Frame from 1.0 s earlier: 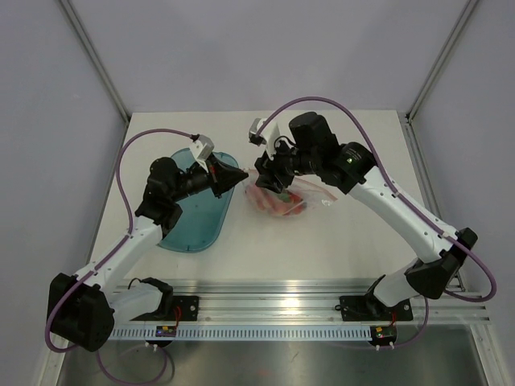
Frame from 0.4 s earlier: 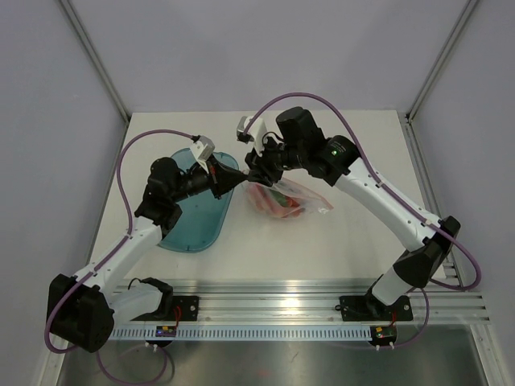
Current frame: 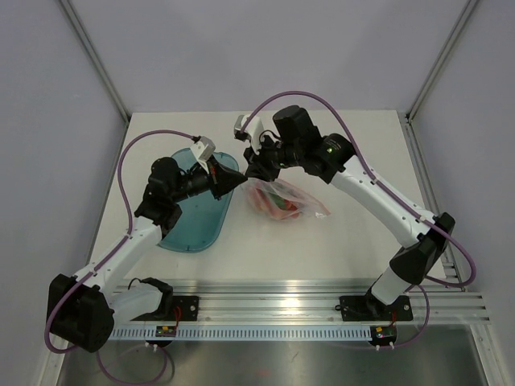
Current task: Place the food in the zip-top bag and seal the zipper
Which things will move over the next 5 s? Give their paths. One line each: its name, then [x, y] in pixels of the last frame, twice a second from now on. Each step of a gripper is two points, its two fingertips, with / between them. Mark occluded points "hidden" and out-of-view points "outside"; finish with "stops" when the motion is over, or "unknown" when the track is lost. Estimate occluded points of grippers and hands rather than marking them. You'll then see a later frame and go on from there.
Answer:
robot's right gripper: [246, 174]/[247, 171] [244, 174]/[245, 171] [246, 179]/[247, 177] [243, 186]/[247, 174] [247, 185]/[250, 175] [250, 184]/[254, 173] [247, 180]/[251, 168] [249, 178]/[251, 167] [251, 175]/[253, 163] [247, 179]/[247, 169] [246, 177]/[246, 174]

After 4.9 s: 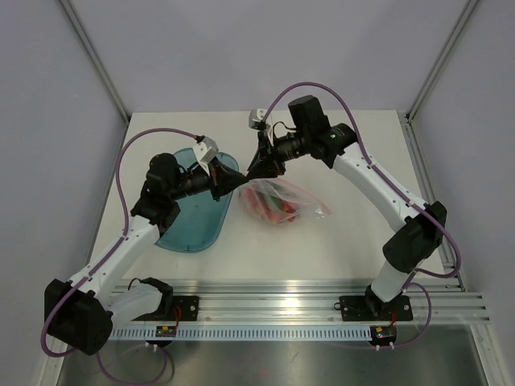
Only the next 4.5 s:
clear zip-top bag with toy food: [278, 201] [278, 202] [278, 200] [276, 199] [269, 196] [269, 193] [269, 201] [267, 208] [266, 213] [266, 213]
robot's left gripper: [249, 178]/[249, 178] [248, 179]/[248, 179] [247, 176]/[247, 176] [243, 169]/[243, 169] [232, 161]/[232, 161] [232, 159]/[232, 159] [244, 118]/[249, 122] [190, 165]/[215, 174] [175, 209]/[201, 210] [165, 208]/[193, 208]
robot's right gripper: [246, 177]/[246, 174] [247, 177]/[247, 176] [261, 181]/[261, 180] [286, 189]/[286, 187] [302, 200]/[303, 199] [312, 198]/[314, 198] [321, 153]/[333, 146] [342, 198]/[373, 199] [324, 213]/[352, 218] [325, 208]/[353, 215]

